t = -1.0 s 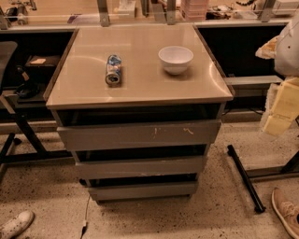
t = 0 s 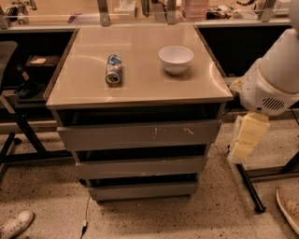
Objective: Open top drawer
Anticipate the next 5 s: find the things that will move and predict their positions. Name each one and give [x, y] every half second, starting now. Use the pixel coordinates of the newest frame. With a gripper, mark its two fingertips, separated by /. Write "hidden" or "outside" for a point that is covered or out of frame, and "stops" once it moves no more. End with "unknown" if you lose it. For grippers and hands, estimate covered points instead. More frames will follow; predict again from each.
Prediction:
gray top drawer: [139, 117] [139, 117] [139, 117] [139, 117] [139, 117] [139, 117] [139, 117] [139, 117] [140, 121] [140, 129] [140, 135]
robot gripper with yellow fingers: [235, 161]/[231, 87] [220, 168]/[217, 101] [205, 175]/[202, 115] [190, 170]/[192, 118] [181, 167]/[185, 120] [179, 164]/[183, 120] [179, 162]/[183, 120] [179, 166]/[182, 123] [181, 170]/[184, 128] [184, 178]/[187, 138] [193, 195]/[192, 147]

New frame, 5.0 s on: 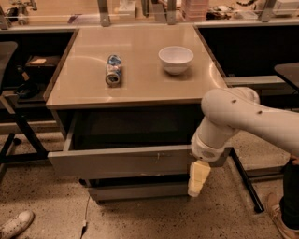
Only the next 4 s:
gray top drawer: [140, 135] [140, 143] [140, 146] [140, 147] [141, 148] [141, 151] [141, 155] [141, 159] [141, 161]
robot gripper with yellow fingers: [193, 195]/[192, 147] [201, 210]/[200, 157] [200, 209]/[199, 156] [195, 199]/[195, 149] [191, 202]/[190, 154] [199, 216]/[197, 166] [214, 237]/[205, 174] [217, 237]/[207, 181] [221, 237]/[209, 185]

